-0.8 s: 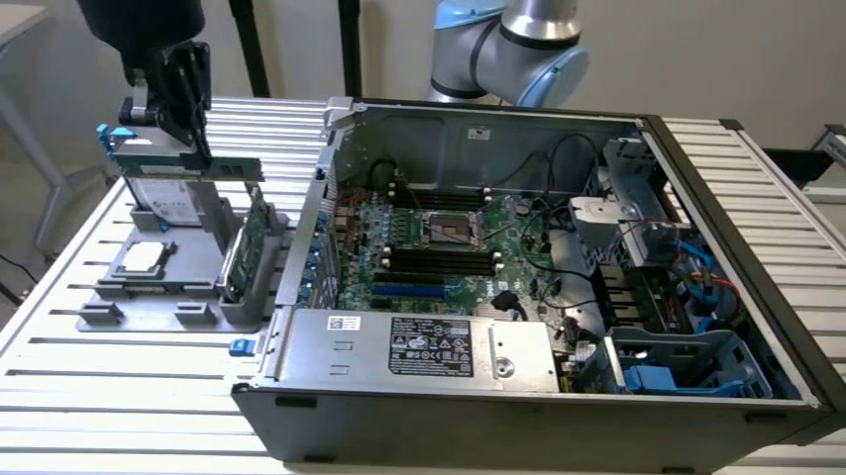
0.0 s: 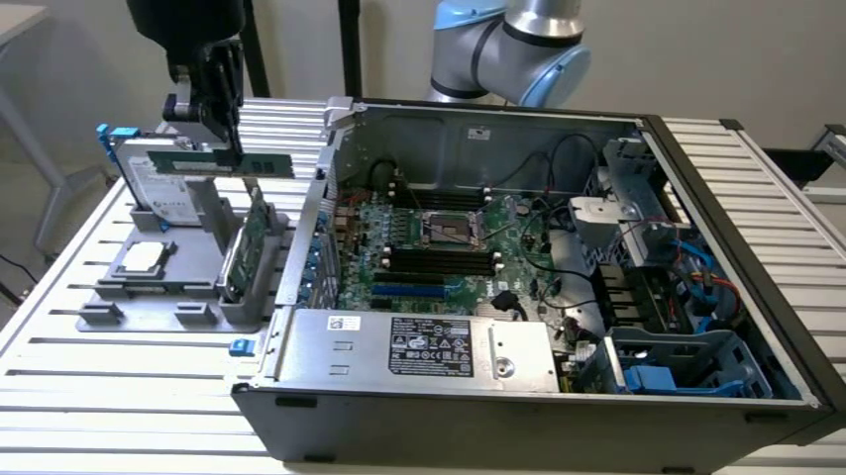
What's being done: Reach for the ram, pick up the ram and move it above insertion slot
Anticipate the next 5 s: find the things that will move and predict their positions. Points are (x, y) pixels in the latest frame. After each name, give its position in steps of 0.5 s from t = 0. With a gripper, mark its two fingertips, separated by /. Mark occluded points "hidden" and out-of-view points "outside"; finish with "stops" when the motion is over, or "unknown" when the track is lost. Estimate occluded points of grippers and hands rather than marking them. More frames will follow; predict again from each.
green RAM module: (221, 165) (242, 163) (266, 161) (291, 159) (314, 157) (337, 157) (361, 156) (384, 156) (406, 158) (428, 160) (446, 162)
gripper: (240, 162)/(239, 164) (261, 160)/(261, 162) (283, 158)/(282, 161) (306, 157)/(305, 160) (328, 156)/(328, 159) (352, 156)/(352, 158) (375, 156)/(375, 158) (398, 155)/(398, 158) (420, 156)/(420, 159) (442, 159)/(442, 161) (463, 162)/(464, 164)

